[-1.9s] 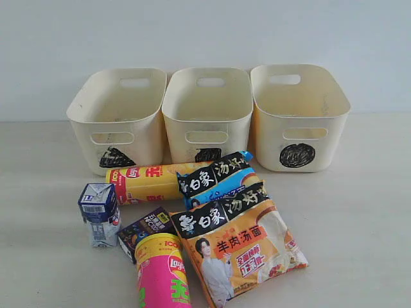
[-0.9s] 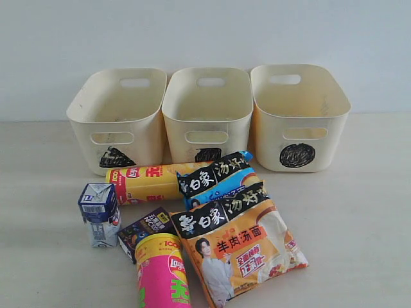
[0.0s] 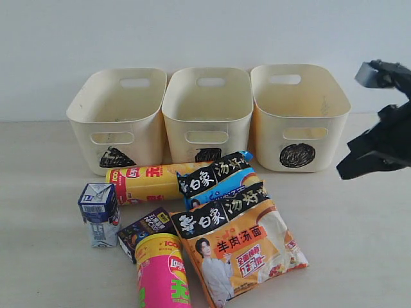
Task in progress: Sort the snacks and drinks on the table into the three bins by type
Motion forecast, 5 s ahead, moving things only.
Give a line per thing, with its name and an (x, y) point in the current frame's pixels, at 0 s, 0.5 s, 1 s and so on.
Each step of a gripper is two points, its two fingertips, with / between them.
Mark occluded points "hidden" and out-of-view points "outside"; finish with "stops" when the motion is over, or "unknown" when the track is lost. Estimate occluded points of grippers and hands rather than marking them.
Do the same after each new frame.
orange noodle packet: (238, 244) (238, 244) (238, 244) (238, 244) (238, 239) (238, 219) (251, 173) (284, 88) (291, 56) (304, 61) (302, 114)
pink chip can: (162, 278) (162, 278) (162, 278) (162, 278) (161, 279) (155, 279) (158, 278) (176, 276) (181, 275) (177, 276) (165, 277)
robot's right gripper: (340, 174)/(340, 174) (287, 204)/(307, 201) (266, 230)/(286, 223) (247, 245)/(267, 238) (250, 243)/(260, 240) (253, 229)/(262, 226) (254, 172)/(265, 169) (296, 77)/(309, 80) (296, 53)/(308, 58) (310, 53)/(323, 56) (296, 61)/(327, 68)

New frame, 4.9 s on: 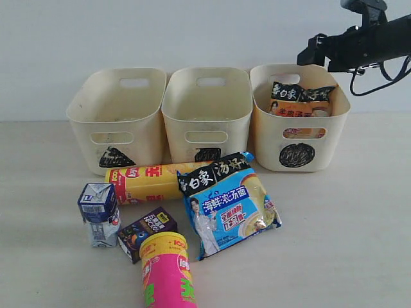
blue noodle packet: (227, 204) (227, 204) (227, 204) (227, 204) (227, 204) (227, 204) (227, 204) (226, 205) (225, 205) (230, 190) (234, 173)
pink chip can: (168, 277) (156, 278) (164, 278) (172, 277) (169, 277) (163, 278) (166, 277) (169, 277) (170, 277) stops
robot's right gripper: (298, 61)/(326, 67) (300, 37)/(328, 43) (318, 78)/(319, 78) (321, 96)/(321, 96) (302, 180)/(302, 180) (267, 196)/(291, 192) (256, 189)/(283, 187) (235, 197)/(261, 192) (232, 199)/(246, 197) (240, 189)/(248, 187) (248, 160)/(249, 160)

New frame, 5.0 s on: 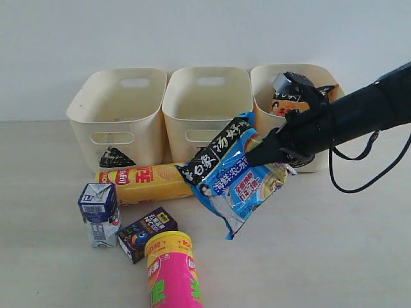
blue noodle packet: (234, 173) (255, 125) (301, 28) (293, 67) (285, 106) (292, 112) (297, 116) stops
robot's right gripper: (248, 160)/(249, 160) (271, 112)/(272, 112) (318, 10)/(319, 11) (312, 42)/(314, 42) (293, 56)/(323, 59) (302, 45)/(319, 44) (362, 66)/(362, 66) (394, 73)/(394, 73) outside outside outside

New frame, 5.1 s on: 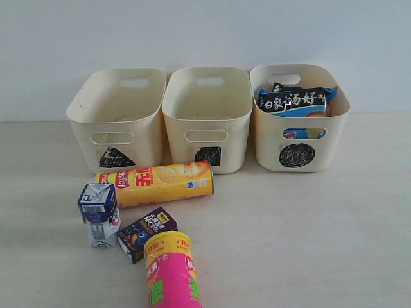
robot's left gripper: outside outside outside outside outside outside outside outside outside outside (103, 202)/(105, 203)

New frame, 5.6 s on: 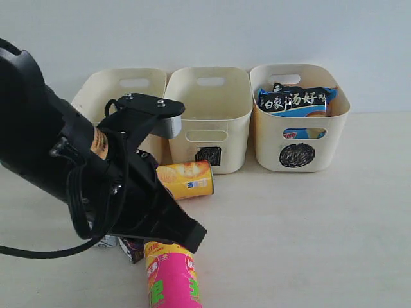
pink chip can: (173, 277) (173, 277) (172, 277) (171, 277) (176, 279) (167, 239) (145, 172) (121, 101) (107, 54) (117, 56) (123, 74)
robot's left gripper: (169, 234)/(172, 236) (152, 263)/(224, 286) (142, 267)/(217, 279) (139, 299)/outside outside (179, 294)/outside (165, 198)/(205, 210) (108, 89)/(144, 91) (98, 50)/(130, 52) (115, 59)/(143, 62) (115, 77)/(141, 79)

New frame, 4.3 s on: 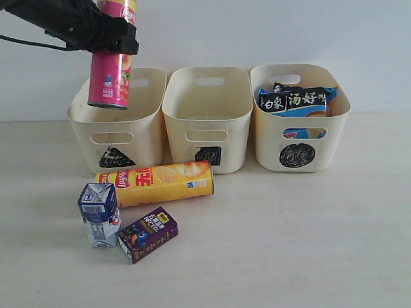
pink chip can: (112, 49) (123, 67) (121, 84) (127, 113) (132, 127) stops
yellow chip can: (155, 184) (155, 184) (155, 184) (155, 184) (155, 184) (155, 184) (155, 184) (155, 184) (155, 185) (156, 190) (162, 191)
robot's left gripper: (108, 49)/(137, 50) (119, 69)/(146, 72) (117, 90)/(142, 92) (114, 92)/(146, 95) (119, 75)/(123, 78) (137, 118)/(137, 120) (155, 163)/(155, 166) (150, 168)/(148, 201) (157, 169)/(156, 203) (161, 176)/(161, 210) (169, 179)/(166, 208)

